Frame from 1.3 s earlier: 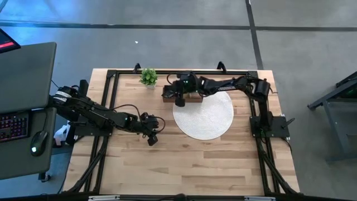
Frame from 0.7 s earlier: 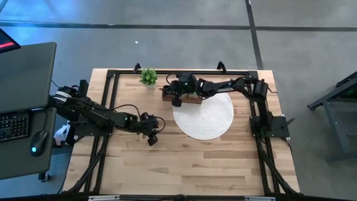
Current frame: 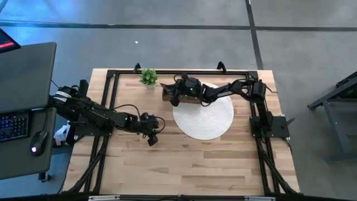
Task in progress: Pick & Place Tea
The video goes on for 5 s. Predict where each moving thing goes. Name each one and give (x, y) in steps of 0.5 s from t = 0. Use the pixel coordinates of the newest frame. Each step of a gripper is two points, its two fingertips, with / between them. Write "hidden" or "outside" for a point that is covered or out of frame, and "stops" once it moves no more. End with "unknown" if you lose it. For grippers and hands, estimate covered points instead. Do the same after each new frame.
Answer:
robot's left gripper: (159, 128)/(160, 132) (159, 128)/(160, 132) (159, 128)/(160, 132) (148, 117)/(149, 121) (135, 111)/(135, 112) (141, 113)/(141, 113) stops
robot's right gripper: (167, 87)/(167, 87) (169, 89)/(169, 88) (165, 90)/(167, 86) (186, 91)/(187, 89) (210, 109)/(210, 109) (221, 107)/(221, 107) stops

